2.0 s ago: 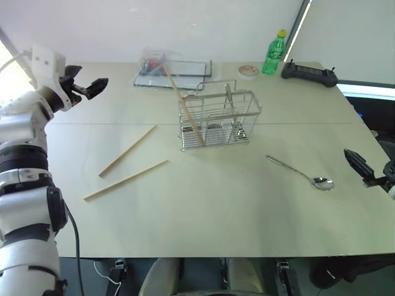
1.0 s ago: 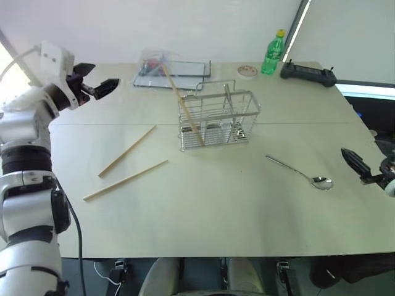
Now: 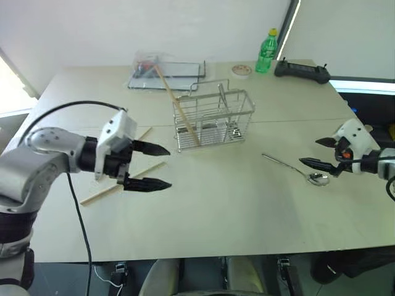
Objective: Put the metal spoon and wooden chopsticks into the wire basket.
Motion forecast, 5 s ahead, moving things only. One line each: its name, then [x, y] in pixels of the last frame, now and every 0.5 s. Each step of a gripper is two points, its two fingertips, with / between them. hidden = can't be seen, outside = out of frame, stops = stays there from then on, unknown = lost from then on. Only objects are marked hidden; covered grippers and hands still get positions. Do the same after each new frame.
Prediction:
metal spoon: [299, 171] [299, 171] [299, 171] [295, 171] [296, 152] [294, 100] [231, 62] [229, 62] [230, 109] stops
left gripper: [170, 154]/[172, 185] [178, 159]/[179, 190] [180, 158]/[181, 189] [182, 154]/[183, 186] [180, 144]/[185, 173] [178, 130]/[186, 157] [172, 105]/[186, 129] [165, 96]/[181, 119] [163, 90]/[179, 113] [154, 94]/[169, 118] [127, 103]/[141, 125]
right gripper: [299, 159]/[315, 141] [294, 166]/[304, 152] [290, 171]/[295, 162] [288, 171]/[290, 168] [291, 153]/[293, 150] [289, 105]/[292, 101] [228, 69]/[232, 65] [225, 67]/[230, 65] [222, 70]/[246, 63] [252, 79]/[277, 62] [260, 159]/[269, 126]

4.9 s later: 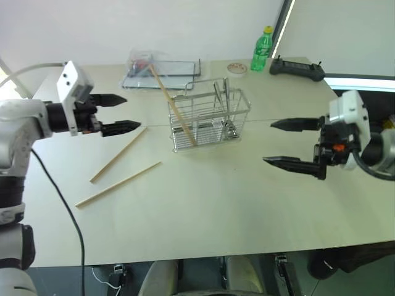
wooden chopstick: [123, 153] [123, 153] [123, 153] [123, 153] [123, 147] [116, 100] [116, 43] [186, 55] [195, 83] [199, 102] [199, 105]
left gripper: [128, 101]/[141, 124] [125, 112]/[139, 130] [129, 121]/[143, 136] [134, 126]/[147, 142] [141, 133]/[143, 136] [124, 78]/[125, 80] [113, 2]/[115, 3] [191, 14]/[193, 16] [188, 15]/[203, 19] [174, 12]/[199, 15] [131, 54]/[144, 77]
right gripper: [262, 158]/[270, 125] [252, 159]/[264, 127] [247, 158]/[264, 129] [249, 165]/[268, 138] [250, 178]/[267, 149] [253, 181]/[270, 152] [256, 177]/[272, 150] [256, 168]/[274, 143] [257, 165]/[276, 142] stops

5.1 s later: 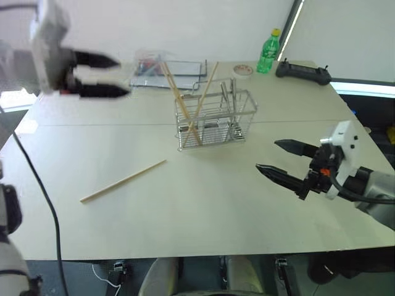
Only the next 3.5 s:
wooden chopstick: [123, 182] [123, 182] [123, 179] [122, 173] [125, 120] [132, 28] [182, 53] [191, 77]
left gripper: [121, 64]/[131, 92] [144, 127]/[149, 150] [155, 154]/[158, 170] [160, 160]/[162, 165] [146, 91]/[147, 93] [114, 0]/[117, 0] [180, 5]/[183, 6] [195, 27]/[197, 30]
right gripper: [256, 165]/[274, 142] [251, 164]/[271, 143] [249, 173]/[267, 153] [247, 195]/[262, 170] [249, 199]/[263, 173] [251, 192]/[265, 166] [257, 166]/[276, 144] [257, 164]/[276, 142]

